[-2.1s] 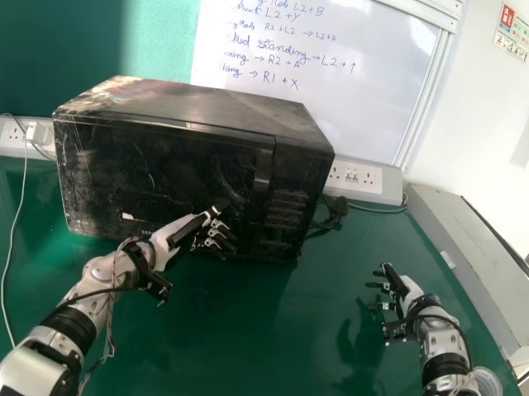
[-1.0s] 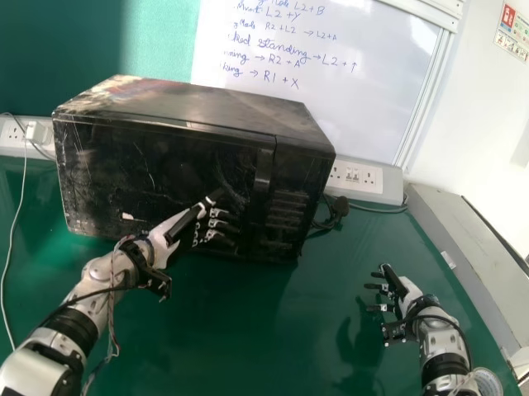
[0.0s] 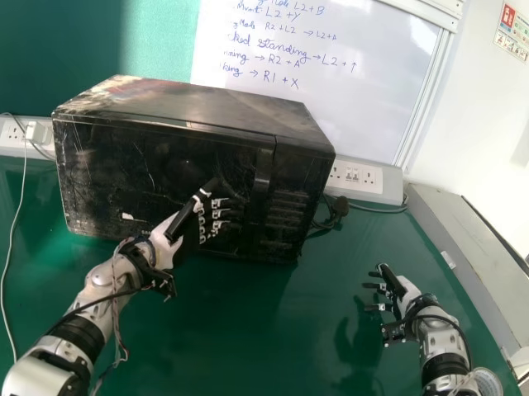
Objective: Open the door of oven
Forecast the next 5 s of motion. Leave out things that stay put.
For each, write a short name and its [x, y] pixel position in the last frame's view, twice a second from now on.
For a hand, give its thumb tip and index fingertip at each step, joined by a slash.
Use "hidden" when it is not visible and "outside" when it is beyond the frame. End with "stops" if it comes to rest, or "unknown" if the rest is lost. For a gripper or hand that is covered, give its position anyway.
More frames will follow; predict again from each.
black microwave oven door: [161, 186] [161, 186] [161, 186] [161, 186] [161, 186] [162, 186] [165, 187] [171, 188] [176, 190] [180, 191] [184, 192]
black microwave oven body: [192, 167] [192, 167] [192, 167] [192, 167] [192, 167] [192, 167] [195, 167] [200, 168] [206, 169] [210, 169] [215, 170]
left robot hand: [219, 178]/[245, 205] [220, 177]/[243, 200] [226, 186]/[246, 206] [242, 192]/[257, 212] [248, 196]/[261, 216] [255, 193]/[264, 216] [257, 187]/[268, 215] [262, 186]/[274, 217] [268, 188]/[282, 222] [274, 190]/[288, 227] [279, 191]/[295, 233]

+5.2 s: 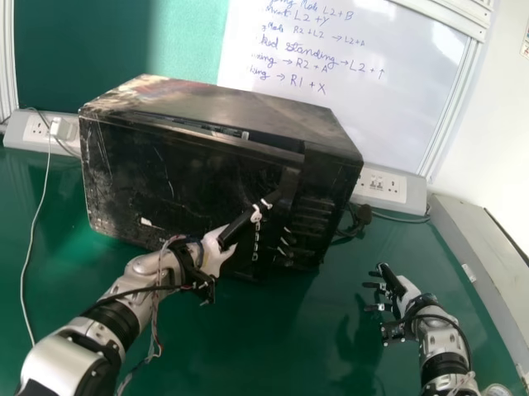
black microwave oven door: [186, 193] [186, 193] [185, 192] [183, 192] [179, 196] [175, 200] [170, 204] [166, 207] [157, 210] [142, 213] [131, 215]
black microwave oven body: [217, 170] [216, 170] [216, 169] [213, 168] [212, 168] [210, 168] [210, 168] [209, 168] [203, 168] [193, 167] [187, 166]
left robot hand: [281, 192]/[298, 235] [288, 193]/[293, 239] [294, 194]/[289, 243] [294, 195]/[280, 246] [289, 206]/[271, 255] [280, 218]/[258, 268] [267, 230]/[244, 281] [255, 239]/[233, 288] [236, 244]/[216, 294] [214, 243]/[196, 296] [191, 242]/[176, 299]

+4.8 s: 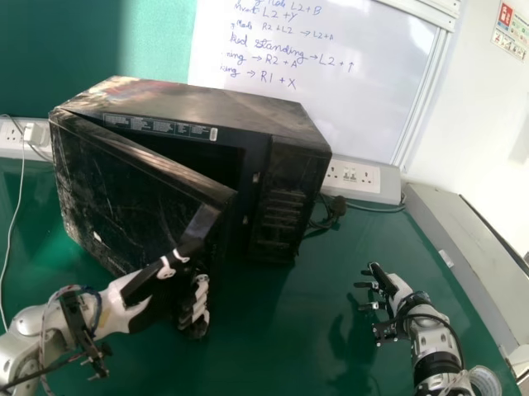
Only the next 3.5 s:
black microwave oven door: [135, 215] [124, 217] [114, 219] [97, 219] [79, 218] [61, 209] [35, 216] [29, 219]
black microwave oven body: [188, 167] [185, 166] [181, 166] [171, 164] [161, 161] [163, 158] [167, 160] [202, 171]
left robot hand: [202, 243]/[185, 297] [175, 242]/[161, 303] [148, 242]/[137, 308] [114, 235]/[108, 307] [74, 223]/[73, 301] [2, 183]/[20, 272] [0, 190]/[0, 268] outside

